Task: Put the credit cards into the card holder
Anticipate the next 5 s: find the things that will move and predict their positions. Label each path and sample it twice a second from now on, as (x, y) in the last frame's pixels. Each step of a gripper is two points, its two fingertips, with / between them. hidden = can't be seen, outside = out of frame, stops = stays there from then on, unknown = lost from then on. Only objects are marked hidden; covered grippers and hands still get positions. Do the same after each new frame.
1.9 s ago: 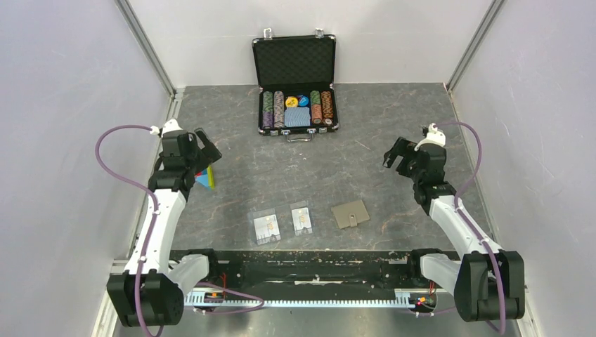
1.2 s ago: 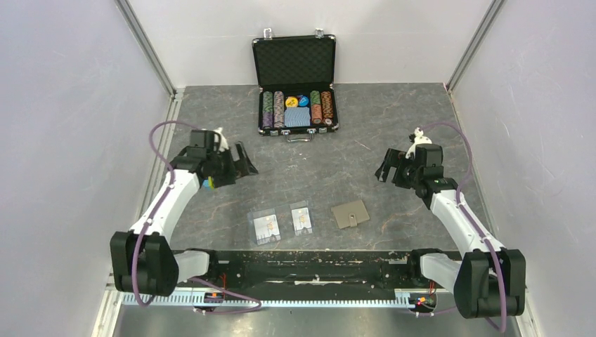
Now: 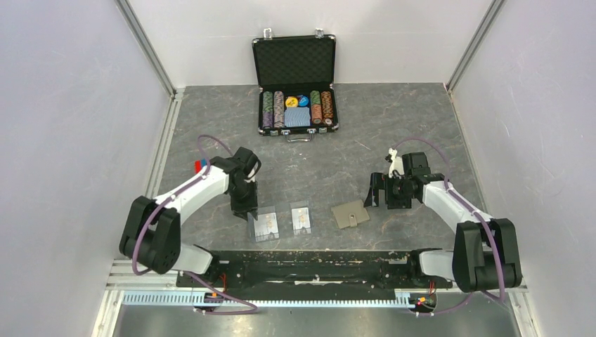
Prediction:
taupe card holder wallet: (350, 214) (350, 214) (350, 214) (350, 214) (349, 214) (346, 213) (344, 211) (342, 208) (342, 203) (338, 179) (333, 165)
clear stand with white credit cards: (280, 222) (273, 204) (267, 188) stops
robot's left gripper: (249, 219)/(256, 218) (252, 194)/(253, 194) (235, 185)/(240, 184) (237, 173)/(255, 170) (306, 186)/(323, 188) (329, 201)/(343, 201) (327, 213)/(337, 211) (329, 207)/(338, 205) (330, 207)/(340, 203) (312, 172)/(326, 167) (310, 179)/(320, 174)
robot's right gripper: (365, 205)/(386, 206) (362, 202)/(383, 204) (359, 205)/(379, 206) (356, 210)/(376, 212) (352, 222)/(369, 228) (347, 218)/(363, 227) (342, 192)/(353, 198) (347, 206)/(356, 210) (349, 215)/(349, 215) (346, 179)/(346, 179) (338, 171)/(338, 171)

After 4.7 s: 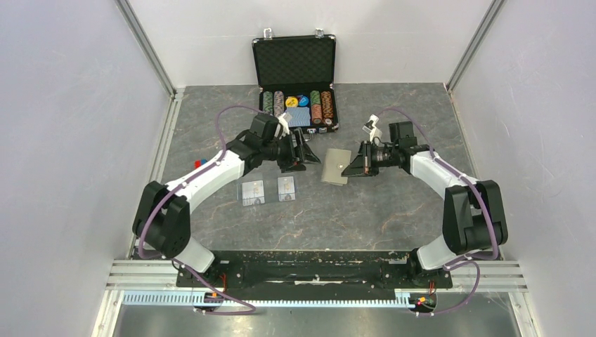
taupe card holder wallet: (336, 167) (331, 164) (324, 164) (315, 173) (311, 182) (312, 186) (314, 185) (315, 181) (312, 179) stops
robot's left gripper: (306, 168)/(320, 162) (315, 177)/(323, 173) (323, 172)/(324, 171) (311, 183)/(312, 183) (310, 190)/(311, 190) (311, 196)/(311, 196) (312, 195)/(313, 195) (310, 189)/(311, 189) stops
robot's right gripper: (343, 174)/(343, 174) (335, 169)/(335, 169) (332, 170)/(333, 171) (331, 173)/(341, 176) (318, 184)/(331, 185) (317, 186)/(328, 186) (325, 194)/(334, 193) (331, 195)/(342, 194) (323, 186)/(332, 186) (323, 185)/(329, 185) (321, 184)/(321, 184)

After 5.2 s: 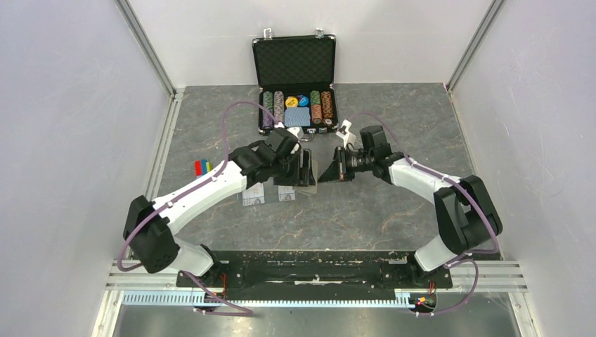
taupe card holder wallet: (307, 176) (316, 166) (313, 176) (316, 180) (319, 179) (319, 177) (319, 178) (323, 189) (322, 189) (323, 187) (327, 180)
robot's left gripper: (295, 182)/(314, 182) (256, 152)/(280, 154) (277, 154)/(294, 168) (305, 163)/(317, 184) (314, 159)/(324, 182) (312, 157)/(326, 179) (312, 159)/(323, 179) (309, 178)/(311, 181) (306, 176)/(308, 179) (306, 176)/(308, 179) (296, 166)/(315, 182)
robot's right gripper: (320, 180)/(320, 180) (315, 161)/(315, 161) (316, 170)/(316, 170) (317, 170)/(317, 170) (317, 170)/(317, 170) (317, 171)/(317, 171) (316, 173)/(316, 173) (316, 172)/(316, 172) (327, 168)/(330, 163) (324, 178)/(327, 168) (324, 168)/(324, 168)

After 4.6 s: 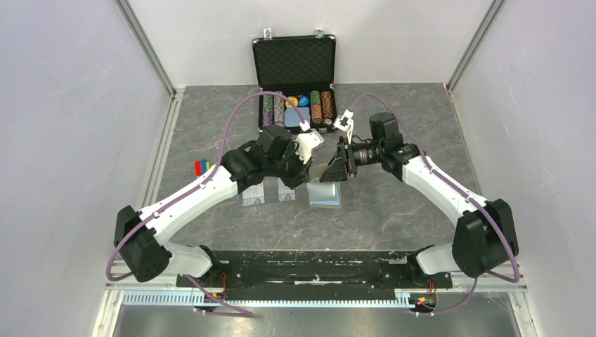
taupe card holder wallet: (324, 185) (328, 178) (332, 171) (335, 166) (336, 167) (336, 170) (336, 171) (337, 173) stops
robot's left gripper: (307, 176)/(309, 179) (288, 161)/(309, 171) (301, 167)/(314, 167) (298, 165)/(312, 164) (314, 170)/(324, 169) (318, 171)/(326, 170) (320, 170)/(327, 169) (321, 170)/(328, 170) (324, 167)/(330, 166) (329, 163)/(335, 163) (323, 168)/(332, 167)
robot's right gripper: (320, 178)/(322, 173) (332, 161)/(332, 161) (341, 151)/(341, 151) (342, 153)/(342, 153) (342, 155)/(342, 155) (342, 158)/(342, 158) (342, 159)/(342, 159) (342, 161)/(342, 161) stops

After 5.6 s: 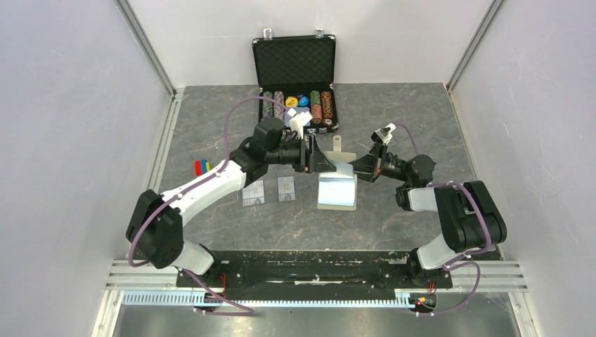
taupe card holder wallet: (337, 180) (335, 180) (321, 186) (315, 197) (311, 204) (310, 206) (310, 203) (325, 181) (341, 190) (346, 199) (346, 200)
robot's left gripper: (326, 167)/(335, 168) (335, 167)/(335, 167) (321, 172)/(321, 172) (321, 183)/(321, 183) (322, 193)/(322, 193) (318, 195)/(318, 195) (314, 190)/(320, 194) (284, 164)/(307, 172) (275, 163)/(299, 164) (277, 169)/(300, 167) (274, 180)/(298, 178)
robot's right gripper: (342, 167)/(342, 167) (343, 167)/(342, 169) (343, 166)/(343, 165) (340, 178)/(347, 171) (333, 188)/(337, 178) (324, 199)/(327, 188) (322, 195)/(322, 195) (331, 176)/(331, 176) (352, 191)/(352, 191) (354, 197)/(365, 204) (364, 182)/(383, 185)

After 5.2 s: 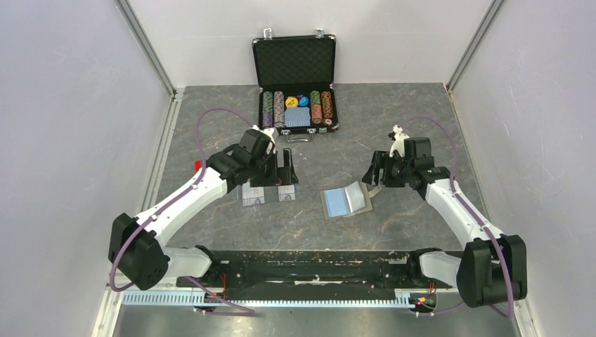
robot's left gripper: (273, 183)/(297, 181) (270, 188)/(294, 186) (271, 190)/(295, 189) (272, 190)/(296, 188) (272, 187)/(295, 184) (273, 191)/(287, 187) (273, 193)/(283, 190) (281, 191)/(281, 191) (282, 191)/(282, 191) (282, 190)/(282, 190) (291, 183)/(292, 182)
robot's right gripper: (363, 179)/(379, 180) (345, 187)/(354, 186) (353, 201)/(356, 201) (352, 205)/(355, 205) (342, 191)/(346, 191) (321, 187)/(325, 187) (303, 184)/(308, 185) (299, 186)/(301, 187) stops

